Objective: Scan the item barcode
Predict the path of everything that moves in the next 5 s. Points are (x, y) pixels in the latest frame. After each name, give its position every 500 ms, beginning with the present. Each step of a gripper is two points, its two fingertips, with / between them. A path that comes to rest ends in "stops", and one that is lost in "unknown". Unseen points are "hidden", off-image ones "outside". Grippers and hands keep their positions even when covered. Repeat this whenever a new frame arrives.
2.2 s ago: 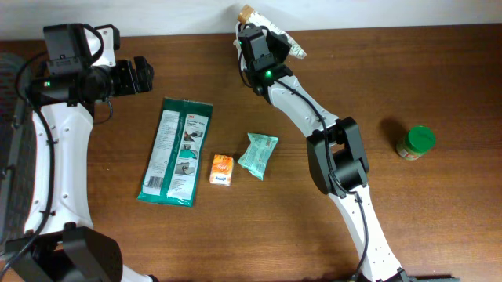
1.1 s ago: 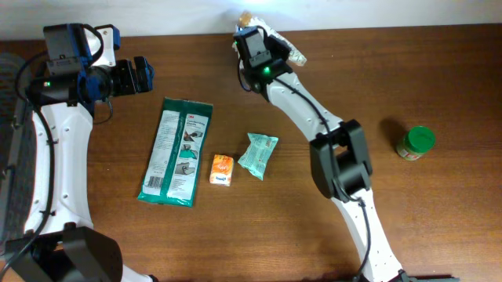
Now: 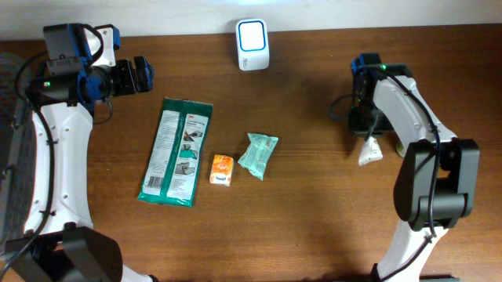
white tube with gold cap: (369, 135) (384, 141) (396, 143) (406, 150) stops
jar with green lid: (416, 143) (418, 145) (422, 147) (436, 154) stops
small mint-green packet: (258, 155) (258, 155) (258, 155) (258, 155) (258, 155) (262, 158) (283, 150) (287, 150) (287, 150) (282, 154) (283, 143)
robot's right gripper: (372, 137)/(372, 137) (390, 149)/(400, 153) (378, 127)/(395, 133) (309, 107)/(317, 109) (235, 129)/(235, 129) (246, 156)/(247, 156) (292, 157)/(292, 157) (298, 132)/(315, 133) (299, 136)/(313, 139) (289, 147)/(295, 149) (292, 143)/(292, 143)

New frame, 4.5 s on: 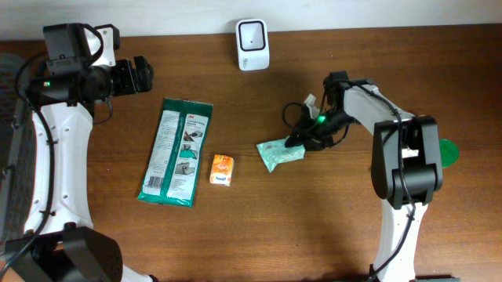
small mint-green packet: (282, 154) (283, 143) (291, 123) hidden hidden hidden (258, 16) (258, 16) (259, 16) (294, 76) (356, 119)
robot's right gripper: (289, 147)/(295, 149) (292, 143)/(292, 143) (303, 112)/(303, 112) (307, 117)/(307, 117) (290, 41)/(290, 41) (270, 10)/(270, 10) (261, 15)/(261, 15) (261, 15)/(261, 15) (271, 15)/(271, 15) (306, 78)/(307, 78) (372, 112)/(372, 112)

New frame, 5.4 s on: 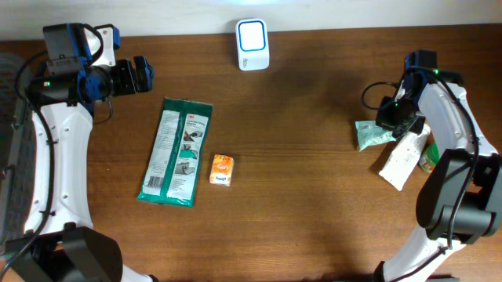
small orange tissue pack: (222, 170) (222, 170) (222, 170) (222, 170) (222, 170) (222, 170) (223, 171) (247, 169) (272, 155) stops
robot's right gripper: (389, 129)/(389, 129) (390, 129)/(407, 134) (353, 98)/(376, 106) (261, 120)/(293, 124) (234, 143)/(251, 147) (222, 165)/(235, 168) (227, 174)/(231, 175) (259, 168)/(259, 168) (281, 155)/(282, 154) (288, 154)/(303, 153) (283, 157)/(296, 159)

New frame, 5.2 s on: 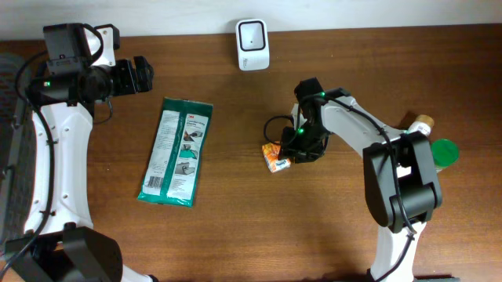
small orange tissue pack: (276, 157) (277, 159) (264, 140) (272, 121) (301, 114) (302, 118) (295, 120) (276, 49) hidden hidden hidden
robot's right gripper: (281, 158)/(294, 161) (284, 162)/(284, 162) (268, 140)/(268, 140) (274, 124)/(274, 124) (305, 123)/(305, 123) (307, 127)/(307, 127) (297, 130)/(297, 130) (296, 50)/(296, 50) (267, 21)/(268, 21) (265, 30)/(265, 29) (266, 32)/(266, 32)

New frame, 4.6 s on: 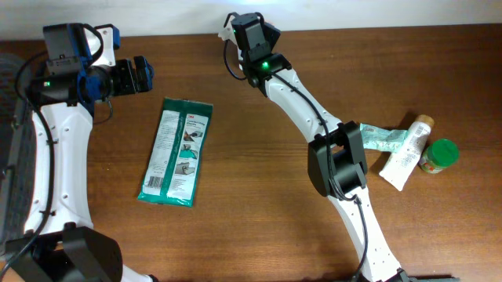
small orange tissue pack: hidden hidden hidden (273, 28) (351, 78) (378, 117) (381, 121) stops
robot's right gripper: (265, 30)/(265, 29) (266, 32)/(266, 32) (263, 30)/(263, 29) (276, 39)/(276, 38) (367, 85)/(368, 85) (382, 125)/(382, 125) (383, 125)/(392, 131) (366, 100)/(380, 106) (268, 90)/(283, 90) (189, 123)/(201, 115) (181, 148)/(189, 132)

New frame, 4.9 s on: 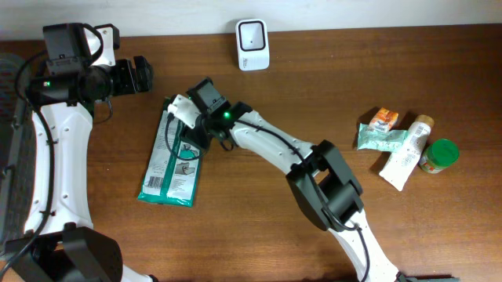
large green 3M package: (177, 152) (196, 154) (216, 156) (230, 152) (230, 152) (236, 150) (250, 144) stops
robot's left gripper: (113, 76)/(152, 71) (113, 76)/(152, 71) (113, 76)/(152, 71) (113, 76)/(152, 71) (113, 76)/(152, 71) (113, 76)/(152, 71) (113, 76)/(152, 71) (113, 76)/(152, 71) (113, 76)/(152, 71) (140, 80)/(151, 78) (211, 99)/(211, 99)
robot's right gripper: (183, 140)/(191, 124) (190, 154)/(199, 139) (227, 156)/(236, 141) (204, 133)/(213, 127) (198, 144)/(202, 144) (203, 166)/(211, 165) (222, 153)/(234, 151) (272, 128)/(288, 129) (268, 133)/(281, 134) (272, 130)/(282, 131) (272, 130)/(282, 131)

